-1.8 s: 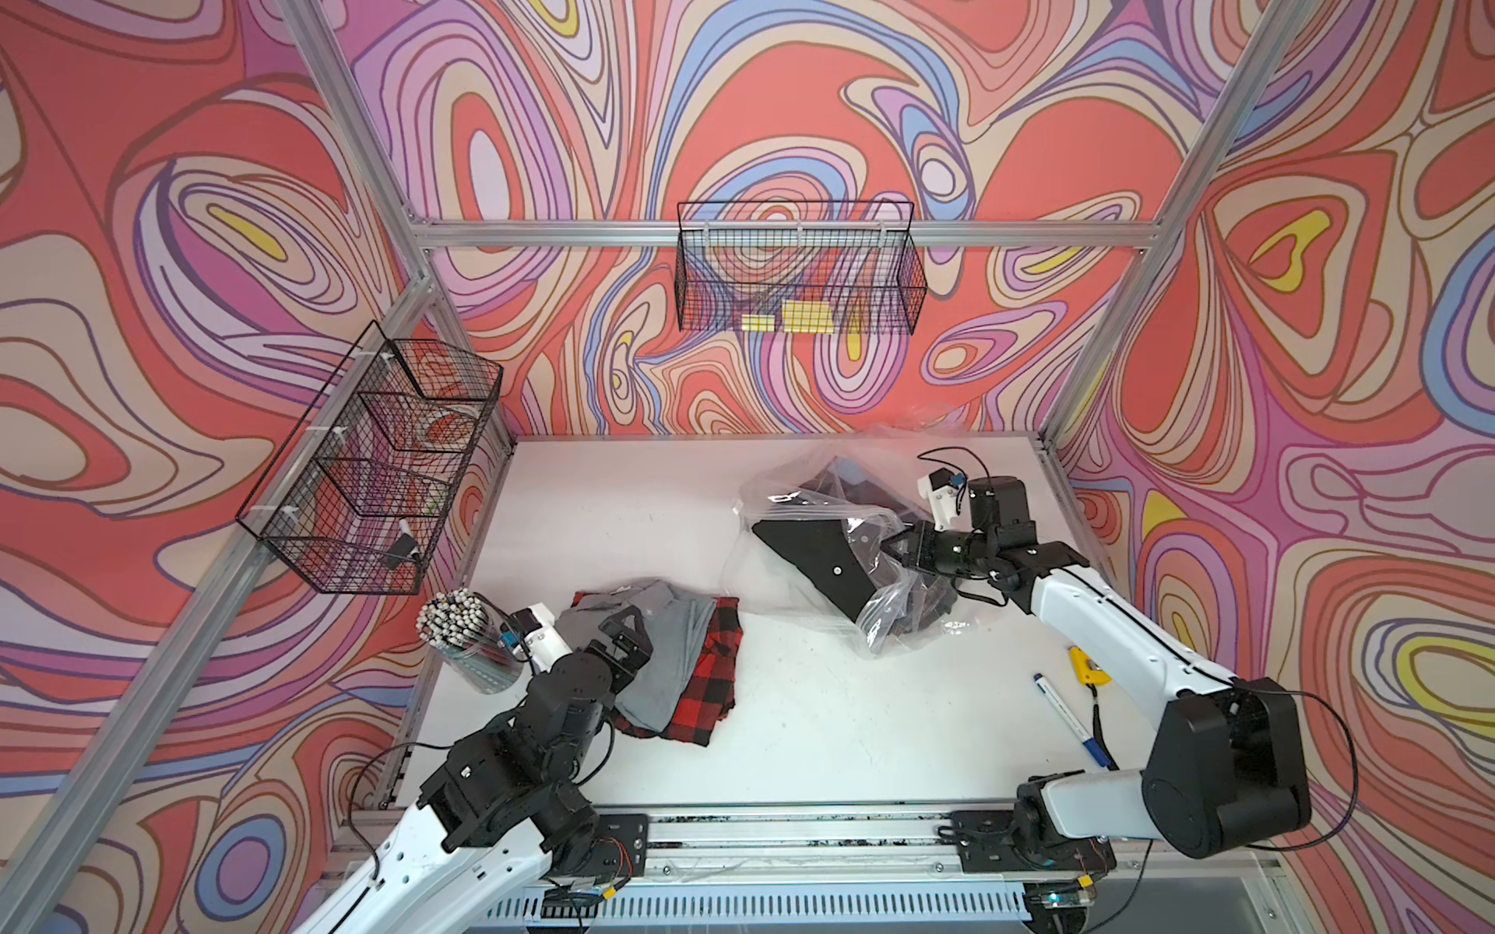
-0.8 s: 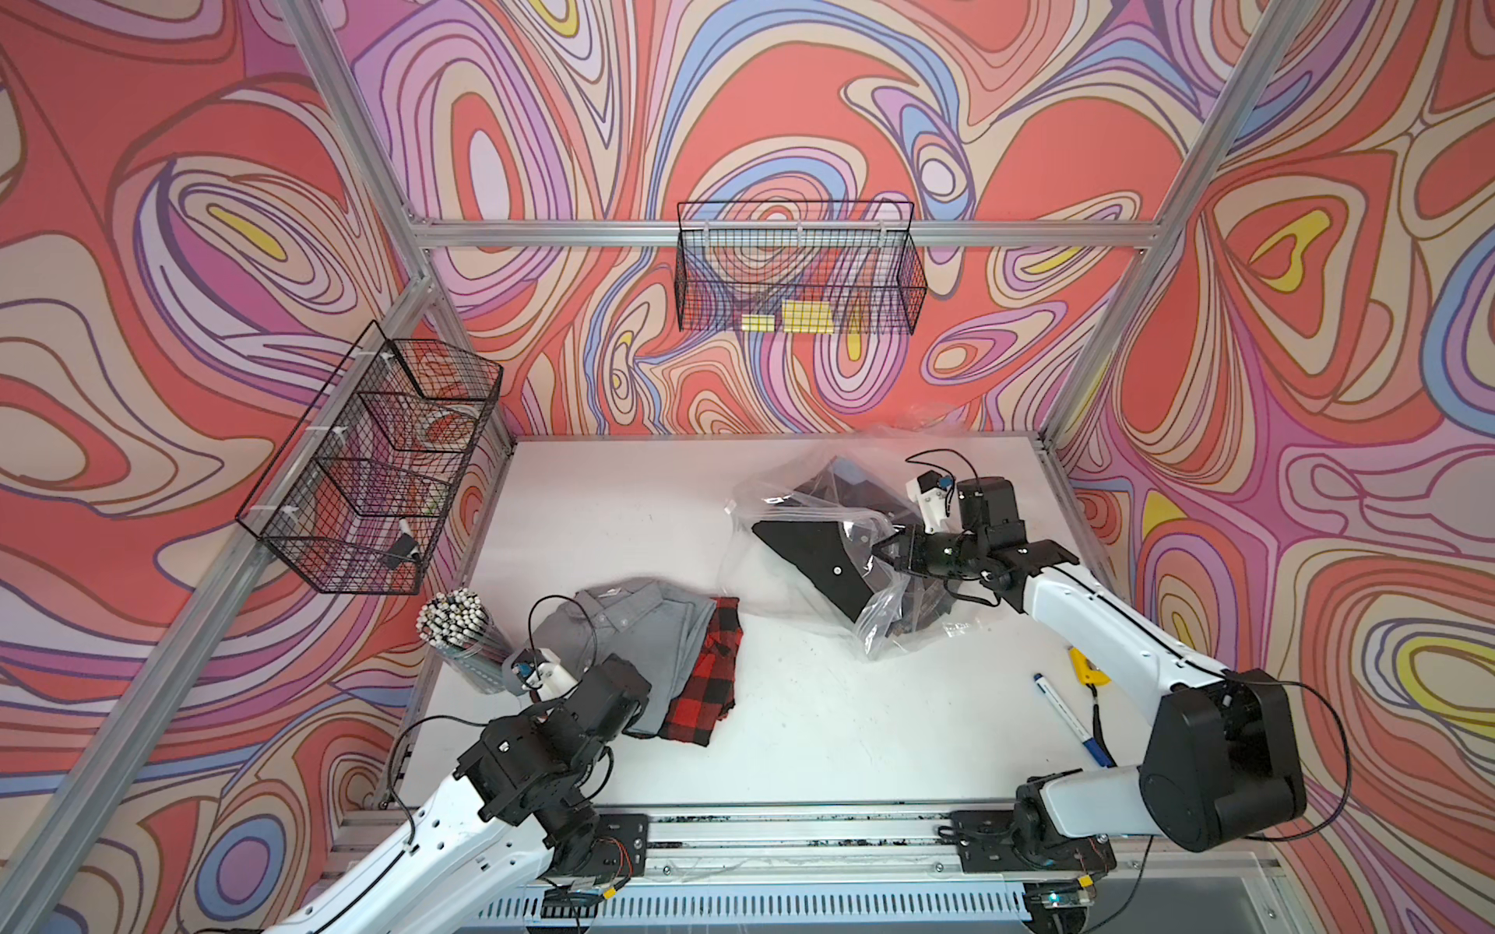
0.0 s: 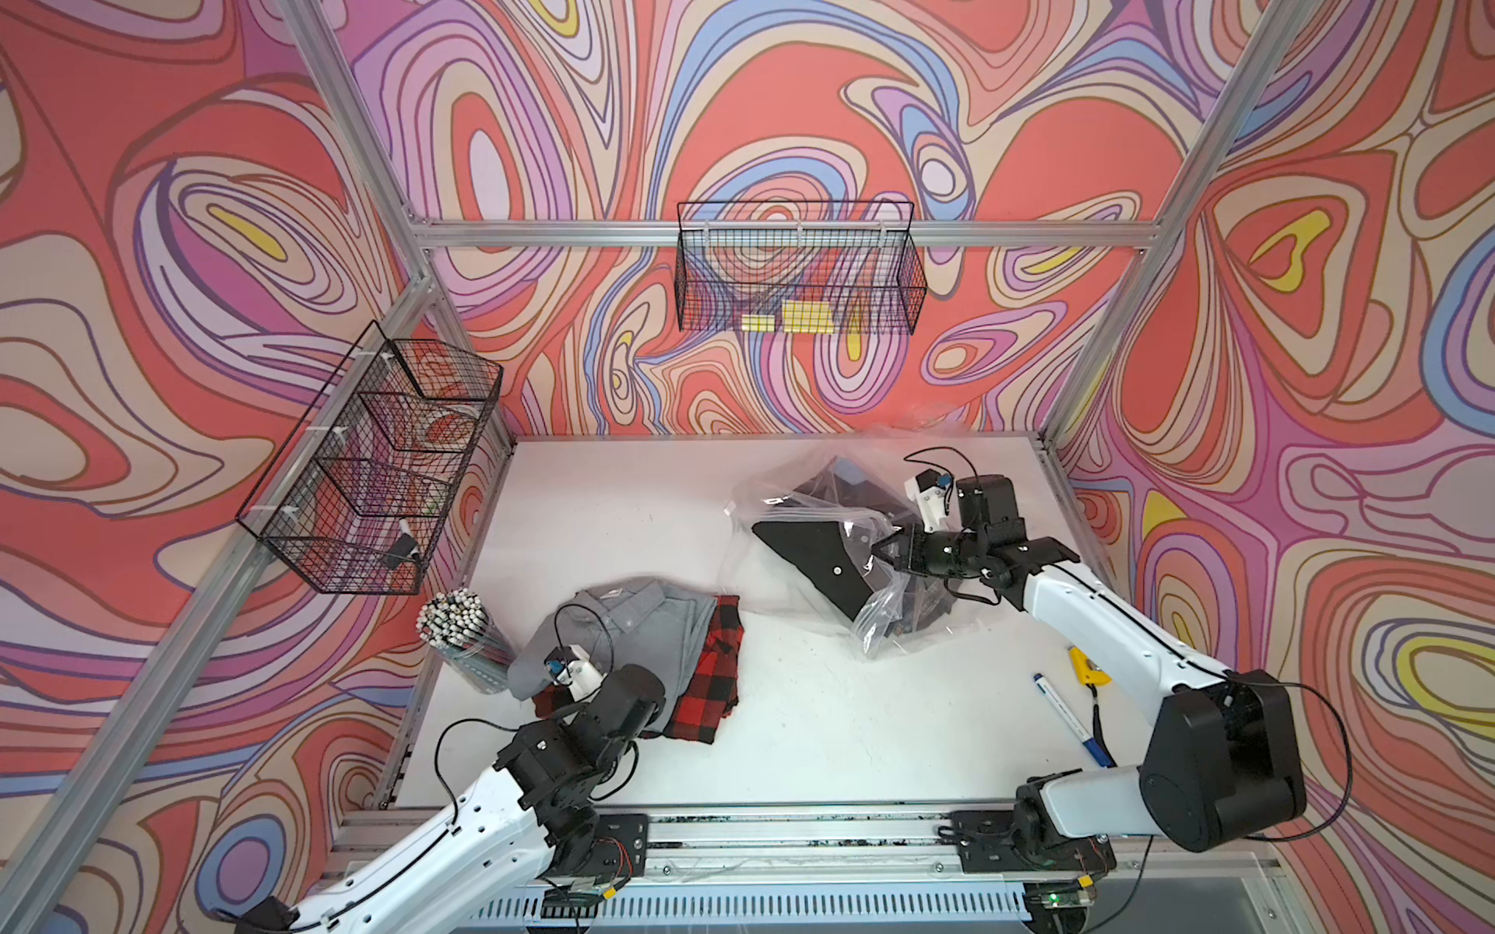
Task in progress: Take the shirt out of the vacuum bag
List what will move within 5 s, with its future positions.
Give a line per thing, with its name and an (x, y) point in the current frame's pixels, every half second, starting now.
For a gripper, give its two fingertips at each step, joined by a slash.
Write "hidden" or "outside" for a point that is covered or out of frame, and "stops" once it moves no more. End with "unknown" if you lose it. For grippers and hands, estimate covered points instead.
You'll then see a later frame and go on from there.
robot's left gripper: (624, 695)/(646, 671) (640, 686)/(641, 685) (656, 653)/(657, 652) (638, 680)/(672, 634) (724, 611)/(770, 586) (776, 559)/(809, 537) (783, 549)/(808, 525) (778, 563)/(806, 538) (791, 550)/(807, 537) (800, 541)/(812, 531) (809, 540)/(810, 539)

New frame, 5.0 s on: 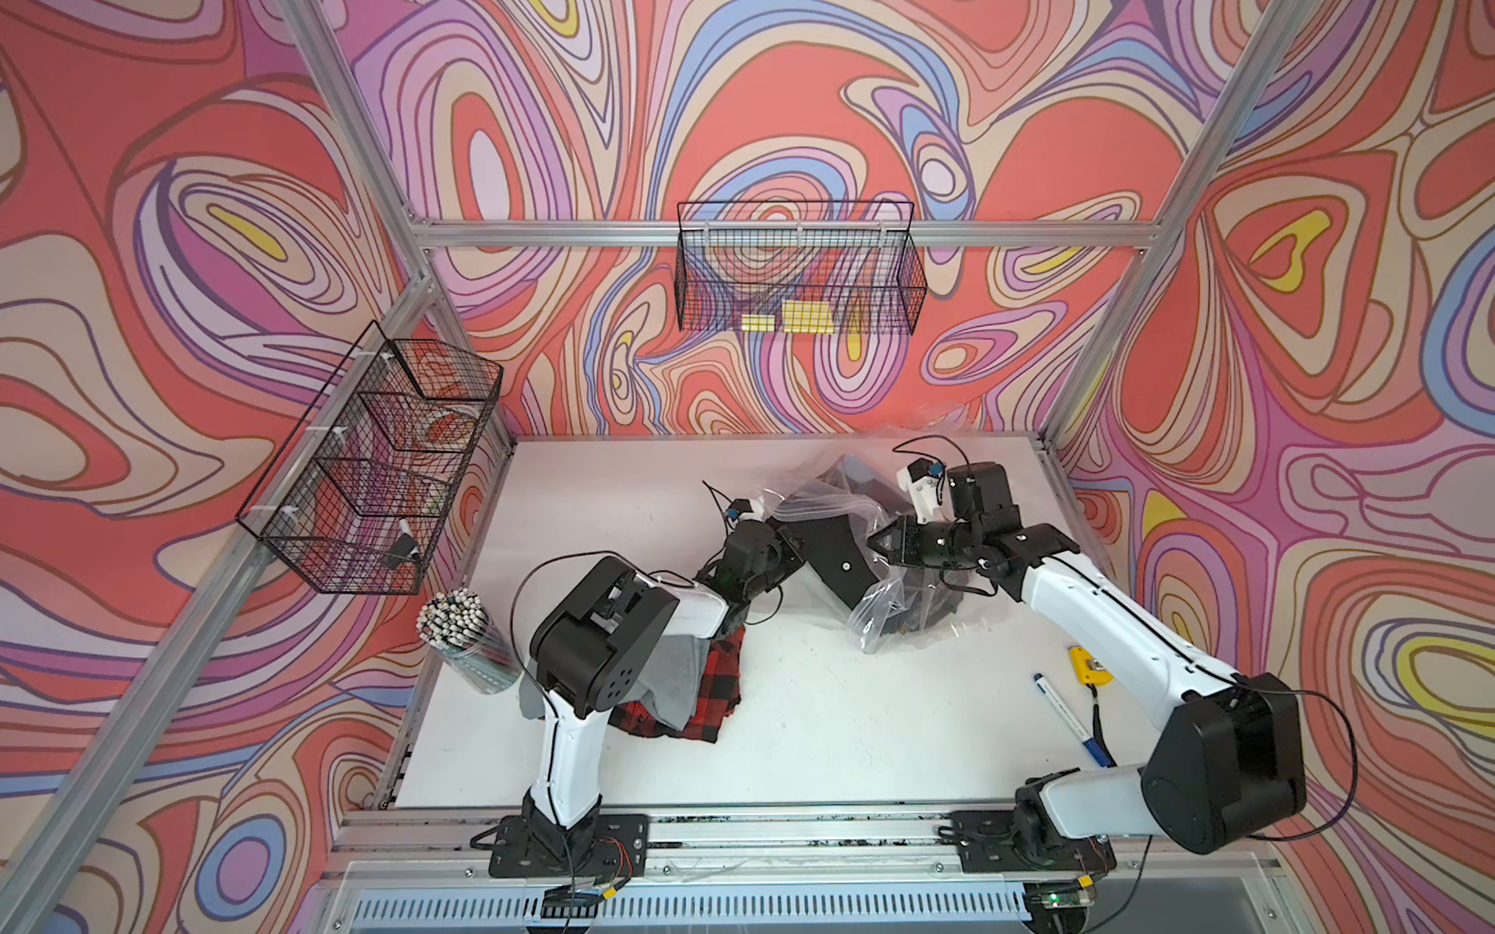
black shirt: (850, 556) (841, 560) (834, 563) (836, 562) (838, 561) (821, 558) (774, 568) (688, 599) (668, 610) (664, 617) (661, 623)
robot's left gripper: (809, 540)/(810, 539) (796, 553)/(797, 552) (785, 573)/(817, 555) (797, 564)/(827, 547) (817, 551)/(820, 549) (807, 544)/(810, 543) (771, 528)/(775, 527) (658, 576)/(663, 575) (600, 637)/(625, 624) (598, 610)/(655, 581) (588, 581)/(647, 548)

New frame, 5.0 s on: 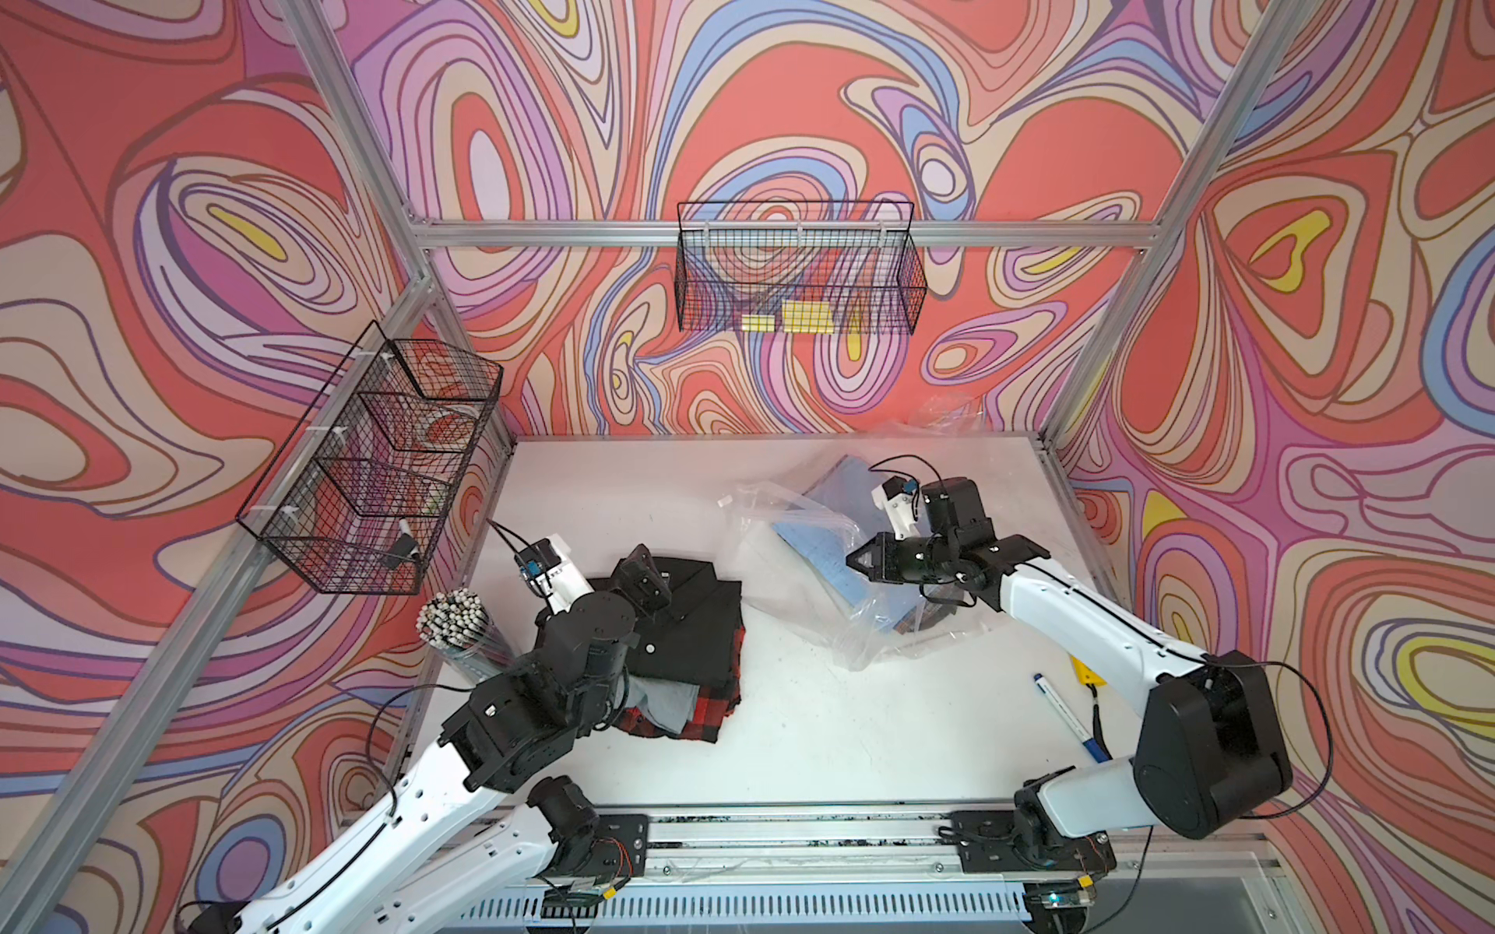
robot's left gripper: (588, 581)/(647, 548) (624, 588)/(679, 560) (629, 632)/(674, 597) (723, 548)/(776, 526) (659, 586)/(711, 553) (603, 622)/(659, 587) (761, 549)/(816, 535) (805, 571)/(849, 549) (811, 557)/(848, 531) (817, 552)/(852, 527) (828, 557)/(863, 534)

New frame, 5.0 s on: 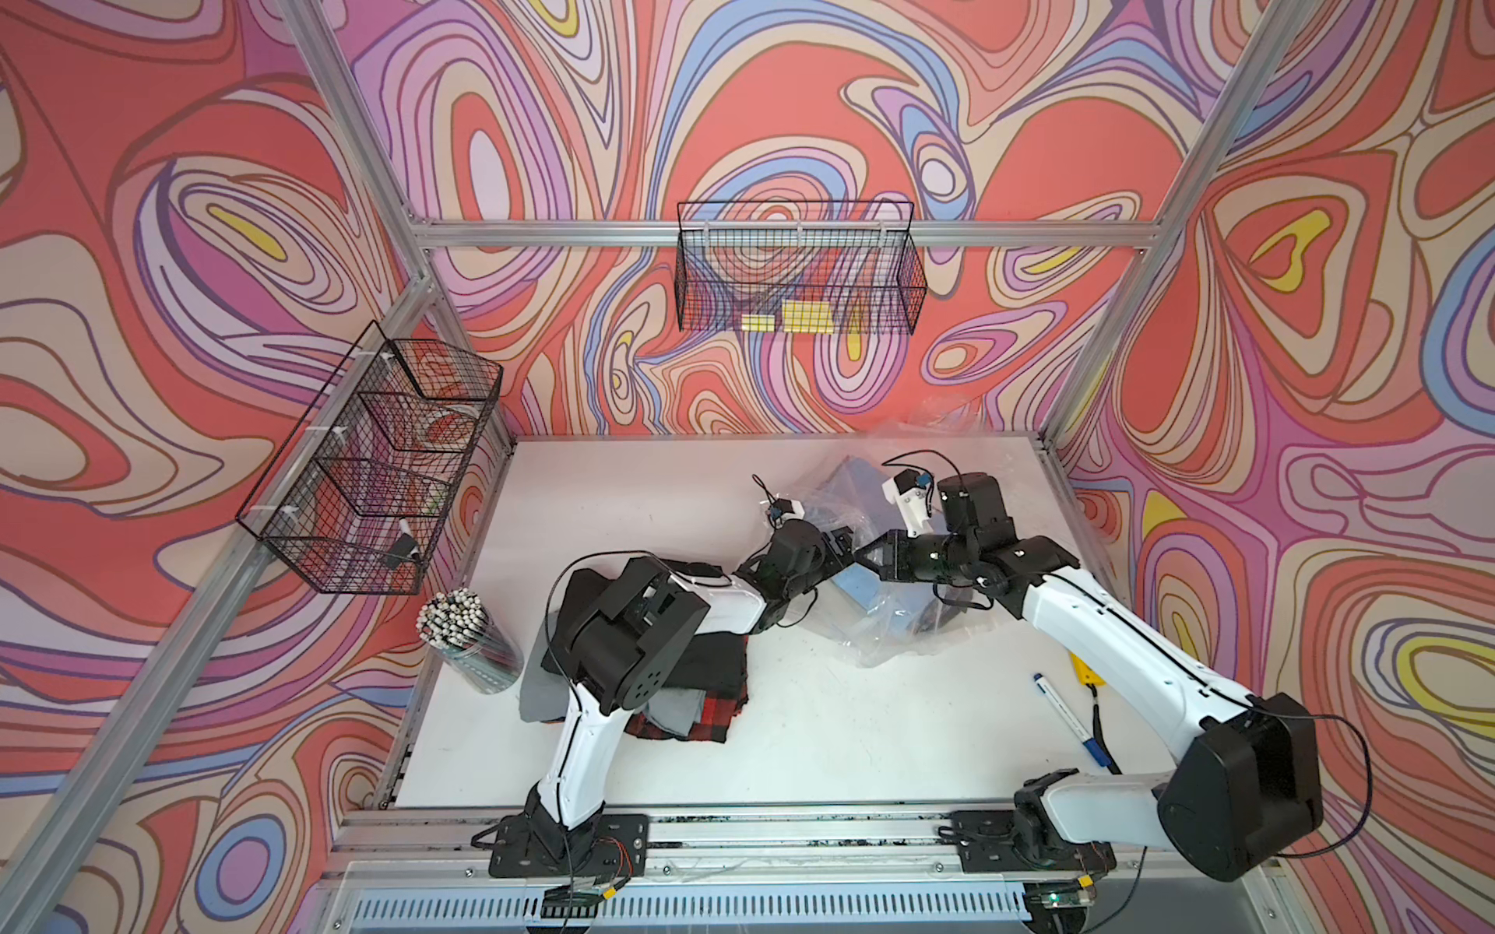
robot's left gripper: (828, 557)/(863, 534) (849, 547)/(861, 540) (815, 567)/(847, 547) (823, 555)/(852, 538) (834, 549)/(844, 544) (825, 555)/(842, 547) (810, 558)/(842, 543) (812, 553)/(845, 537) (820, 546)/(835, 539) (826, 537)/(828, 536) (810, 531)/(813, 530)

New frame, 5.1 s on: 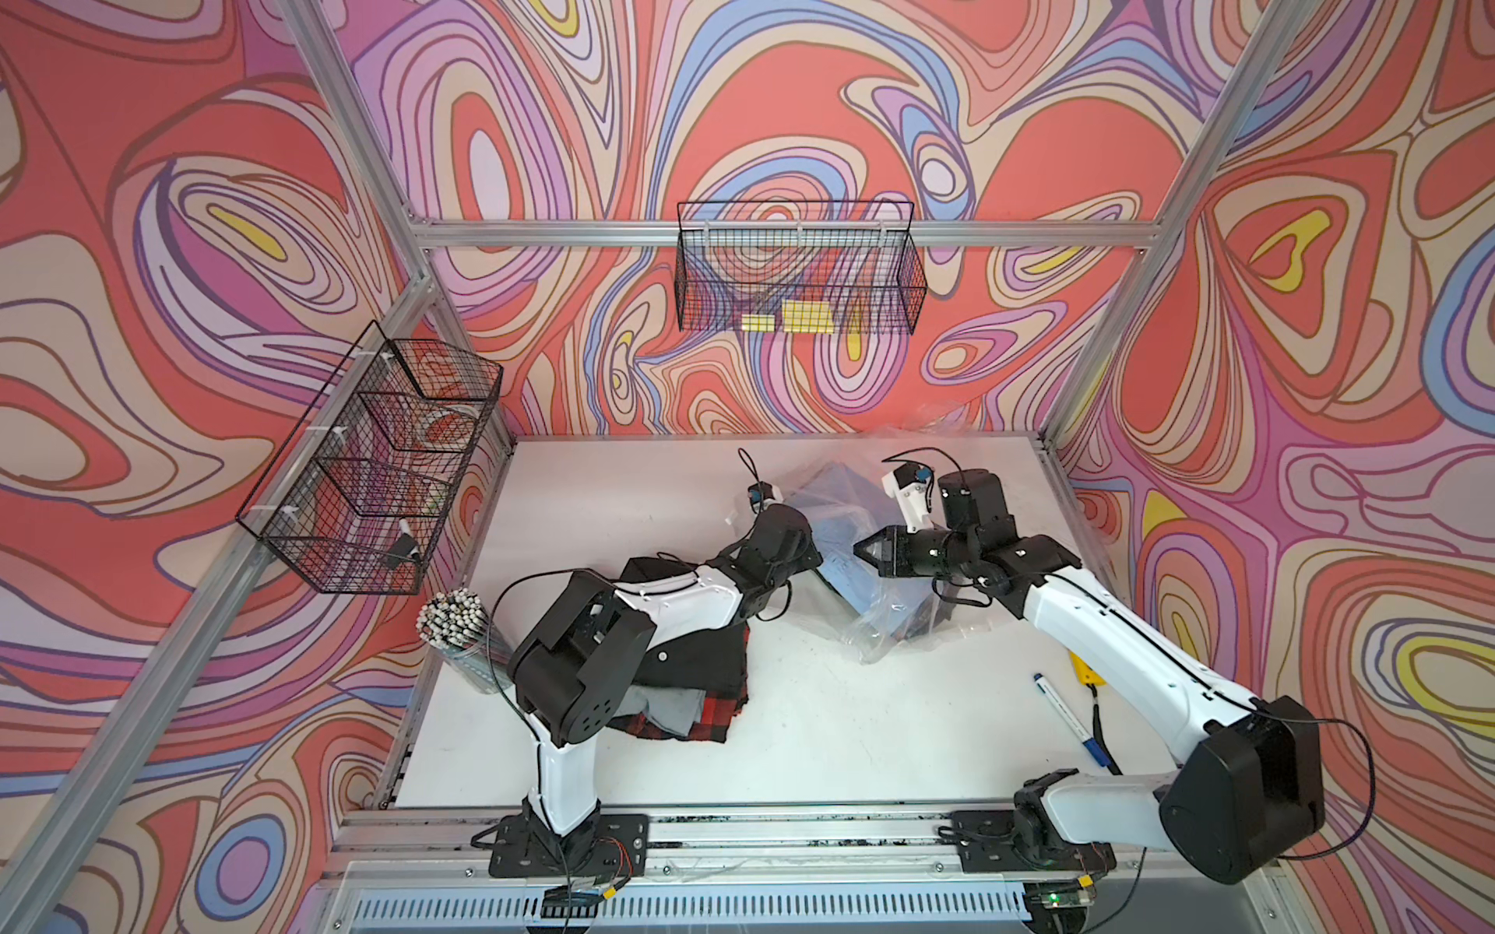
light blue shirt: (857, 551) (857, 551) (862, 549) (864, 549) (867, 549) (867, 548) (869, 546) (868, 548) (848, 564) (774, 586) (692, 610)
robot's left gripper: (807, 536)/(810, 535) (806, 539)/(823, 533) (809, 534)/(827, 529) (802, 544)/(824, 537) (806, 553)/(828, 545) (818, 544)/(837, 536) (830, 537)/(845, 530) (835, 543)/(837, 542) (819, 527)/(821, 526) (727, 545)/(730, 544) (587, 621)/(590, 619)

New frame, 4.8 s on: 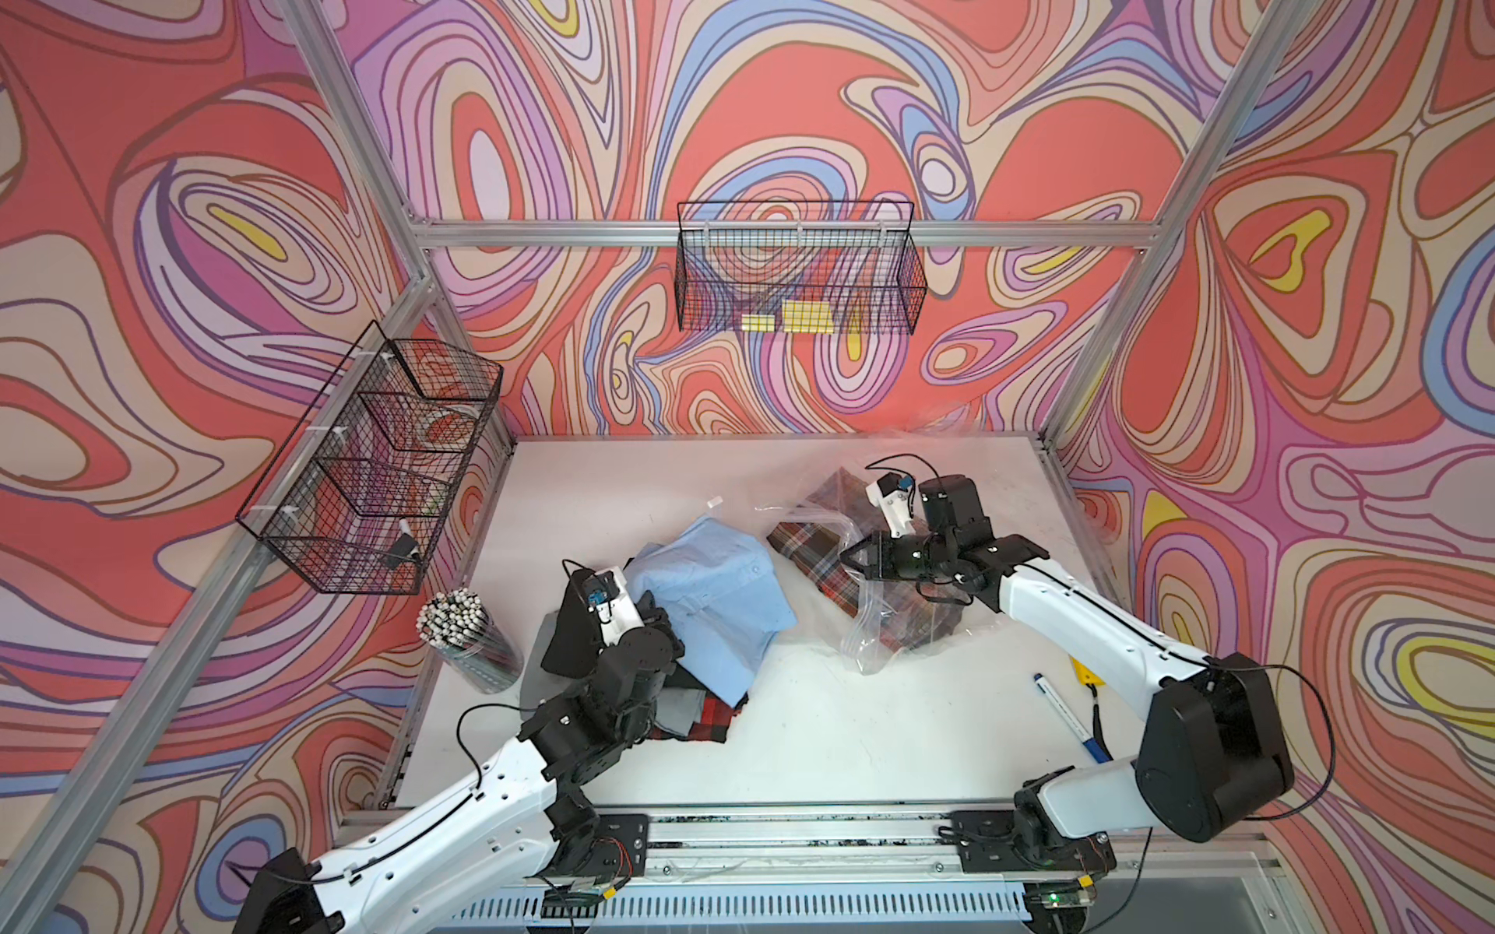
light blue shirt: (708, 602) (674, 618) (641, 633) (621, 642) stops
robot's left gripper: (646, 593)/(649, 592) (558, 647)/(576, 636) (570, 632)/(630, 598) (548, 671)/(604, 623) (594, 658)/(653, 619) (749, 582)/(805, 563) (782, 574)/(833, 556) (801, 581)/(847, 559) (814, 572)/(859, 548) (836, 563)/(855, 553) (856, 555)/(858, 554)

